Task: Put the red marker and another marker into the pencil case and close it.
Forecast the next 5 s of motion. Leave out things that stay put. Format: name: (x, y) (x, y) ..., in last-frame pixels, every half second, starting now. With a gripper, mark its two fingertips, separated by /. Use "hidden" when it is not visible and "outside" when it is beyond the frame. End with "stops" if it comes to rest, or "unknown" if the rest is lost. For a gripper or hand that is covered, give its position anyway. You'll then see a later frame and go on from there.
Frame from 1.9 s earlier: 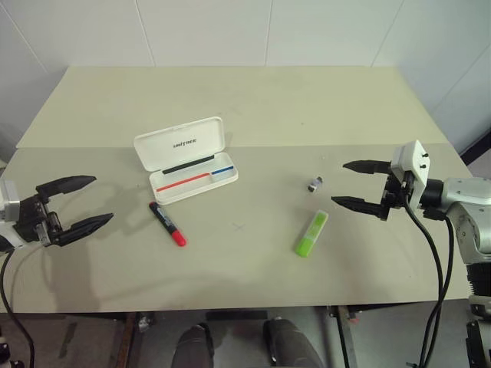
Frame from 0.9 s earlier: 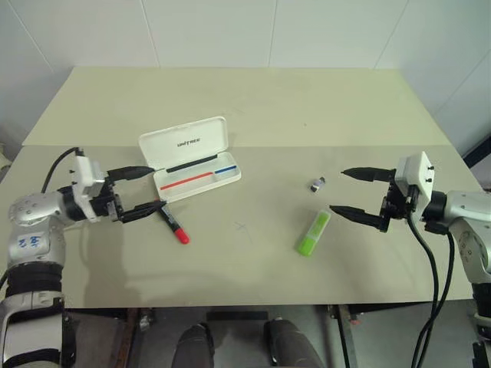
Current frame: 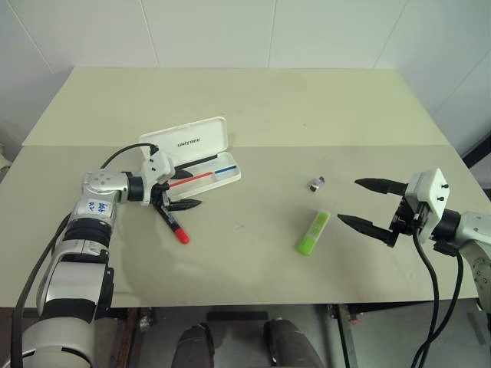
white pencil case: (189, 159) (193, 160) (206, 154) (237, 189) (250, 199) (252, 202) (254, 205) (255, 202) stops
left gripper: (193, 176)/(202, 202) (192, 180)/(198, 195) (205, 176)/(209, 195) (226, 206)/(225, 228) (237, 215)/(235, 235) (239, 217)/(236, 238) (240, 219)/(238, 241) (245, 216)/(240, 249) (238, 201)/(240, 238) (189, 157)/(217, 184) (143, 177)/(179, 179)
right gripper: (354, 181)/(337, 215) (355, 176)/(338, 209) (354, 170)/(338, 204) (355, 173)/(339, 207) (361, 179)/(344, 212) (359, 178)/(344, 215) (357, 178)/(344, 219) (360, 177)/(346, 216) (360, 175)/(346, 215) (356, 170)/(346, 211) (343, 165)/(338, 206)

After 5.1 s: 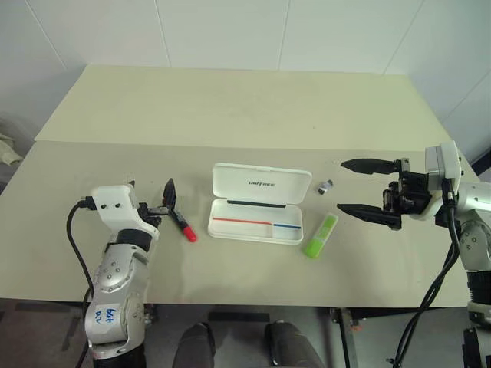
red-capped black marker: (179, 220) (179, 220) (179, 220) (172, 221) (162, 188) (179, 155) (233, 186) (257, 201) (263, 206) (261, 212) (261, 211)
left gripper: (134, 181)/(171, 178) (144, 205)/(180, 201) (150, 207)/(184, 205) (164, 208)/(177, 207) (163, 174)/(173, 177) (190, 144)/(197, 151) (249, 180)/(249, 189) (273, 197)/(271, 207) (280, 202)/(278, 211) (269, 196)/(267, 221) (249, 187)/(248, 228)
right gripper: (341, 164)/(337, 205) (340, 168)/(336, 208) (341, 167)/(336, 207) (341, 166)/(335, 205) (342, 165)/(335, 205) (346, 166)/(339, 207) (354, 169)/(345, 211) (357, 172)/(346, 214) (357, 175)/(344, 216) (356, 184)/(339, 219) (354, 196)/(333, 223)

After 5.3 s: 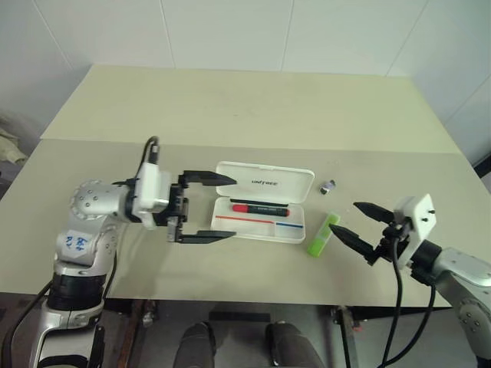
white pencil case: (262, 202) (259, 202) (255, 202) (255, 202) (255, 203) (256, 204) (257, 205) (259, 206) (259, 206) (254, 205) (248, 204)
red-capped black marker: (261, 210) (258, 210) (255, 210) (254, 210) (254, 210) (255, 211) (256, 212) (257, 213) (257, 213) (253, 212) (248, 211)
green highlighter: (323, 235) (321, 234) (317, 234) (317, 234) (317, 234) (318, 236) (319, 238) (329, 246) (338, 246) (340, 233) (320, 225)
left gripper: (237, 182)/(236, 233) (192, 180)/(194, 232) (183, 183)/(186, 235) (180, 183)/(182, 237) (175, 183)/(176, 238) (171, 185)/(172, 239) (171, 183)/(173, 236) (171, 180)/(173, 234) (170, 179)/(173, 232) (170, 183)/(171, 235) (168, 187)/(168, 239)
right gripper: (353, 203)/(329, 225) (343, 208)/(316, 221) (339, 214)/(311, 225) (338, 214)/(310, 224) (337, 213)/(309, 222) (337, 216)/(309, 223) (334, 219)/(311, 224) (329, 222)/(316, 226) (333, 222)/(321, 227) (321, 211)/(311, 219) (295, 206)/(289, 219)

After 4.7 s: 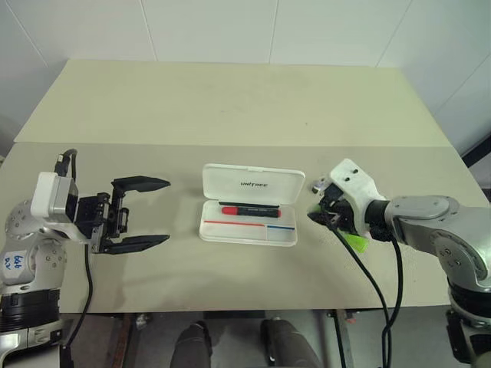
white pencil case: (252, 205) (246, 204) (246, 204) (242, 203) (242, 203) (242, 203) (242, 203) (243, 203) (243, 203) (243, 203) (237, 203)
red-capped black marker: (251, 212) (246, 210) (246, 210) hidden hidden hidden hidden (243, 211) stops
green highlighter: (341, 228) (307, 223) (262, 222) (235, 222) (229, 223) (226, 224) (228, 230) stops
small black and white eraser: (318, 186) hidden hidden hidden (307, 182) (307, 182) (307, 182) hidden (310, 183) stops
left gripper: (170, 184)/(170, 236) (167, 189)/(167, 241) (150, 198)/(150, 248) (134, 202)/(137, 251) (130, 202)/(135, 251) (130, 203)/(135, 252) (132, 200)/(137, 249) (142, 194)/(145, 244) (151, 180)/(155, 227) (156, 171)/(158, 217) (154, 166)/(156, 212)
right gripper: (317, 207)/(308, 215) (281, 205)/(276, 222) (237, 206)/(233, 223) (211, 212)/(207, 226) (206, 212)/(202, 227) (203, 214)/(199, 229) (201, 205)/(198, 241) (259, 204)/(252, 246) (312, 200)/(303, 241) (312, 182)/(294, 206) (312, 178)/(286, 193)

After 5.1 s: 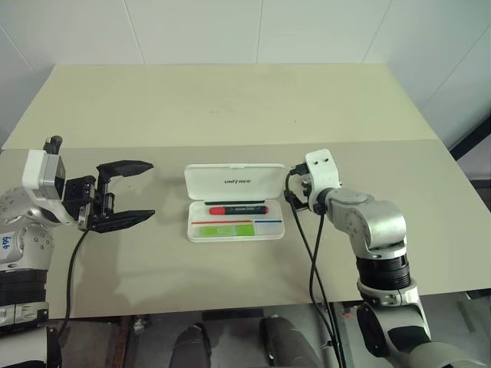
white pencil case: (236, 202) (233, 202) (237, 199) (246, 195) (259, 191) (259, 192) (252, 194) (252, 194) (253, 194) (255, 194) (258, 193)
red-capped black marker: (239, 210) (236, 210) (239, 208) (245, 204) (256, 199) (256, 201) (251, 205) (251, 204) (251, 203) (253, 203) (255, 203)
green highlighter: (226, 231) (224, 230) (227, 227) (234, 223) (245, 217) (244, 218) (239, 221) (239, 221) (240, 221) (242, 221) (244, 220)
small black and white eraser: (308, 182) hidden hidden hidden hidden hidden hidden hidden hidden (315, 138) (297, 209)
left gripper: (153, 166)/(156, 212) (153, 166)/(156, 212) (154, 167)/(156, 213) (155, 169)/(156, 217) (154, 169)/(156, 217) (151, 163)/(155, 211) (151, 163)/(155, 210) (153, 159)/(157, 207) (154, 160)/(158, 207) (153, 168)/(155, 214) (152, 180)/(154, 224)
right gripper: (312, 178)/(285, 192) (314, 176)/(283, 186) (316, 175)/(288, 180) (320, 173)/(301, 176) (329, 172)/(317, 173) (329, 175)/(317, 177) (322, 174)/(311, 177) (328, 167)/(318, 171) (340, 145)/(330, 150) (320, 134)/(312, 143) (298, 204)/(295, 214)

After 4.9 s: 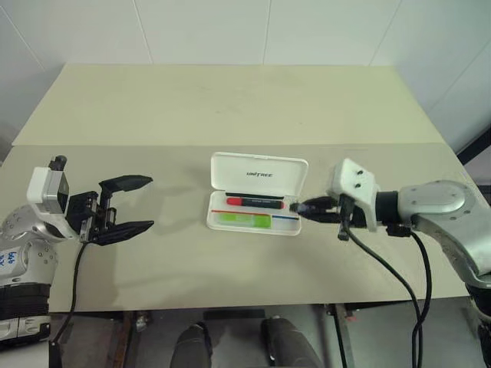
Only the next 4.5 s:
white pencil case: (258, 193) (258, 193) (258, 193) (259, 193) (260, 193) (261, 193) (264, 193) (266, 194) (267, 198) (269, 202)
red-capped black marker: (255, 203) (255, 203) (256, 203) (257, 203) (257, 203) (259, 202) (262, 202) (263, 202) stops
green highlighter: (244, 220) (244, 220) (244, 220) (245, 220) (247, 219) (248, 219) (250, 219) stops
small black and white eraser: (299, 208) (288, 213) (283, 217) (285, 219) (288, 221) (290, 223) (293, 224) (295, 224) stops
left gripper: (153, 179)/(154, 222) (150, 184)/(151, 229) (149, 186)/(152, 231) (156, 175)/(161, 218) (163, 164)/(171, 204) (179, 155)/(188, 185) (200, 160)/(205, 173) (222, 160)/(223, 164) (237, 157)/(238, 161) (245, 159)/(245, 163)
right gripper: (301, 203)/(298, 213) (289, 208)/(286, 217) (283, 209)/(280, 221) (288, 199)/(282, 223) (293, 189)/(285, 225) (312, 179)/(301, 218) (336, 177)/(322, 214) (352, 175)/(337, 210) (358, 177)/(342, 212) (361, 178)/(345, 213)

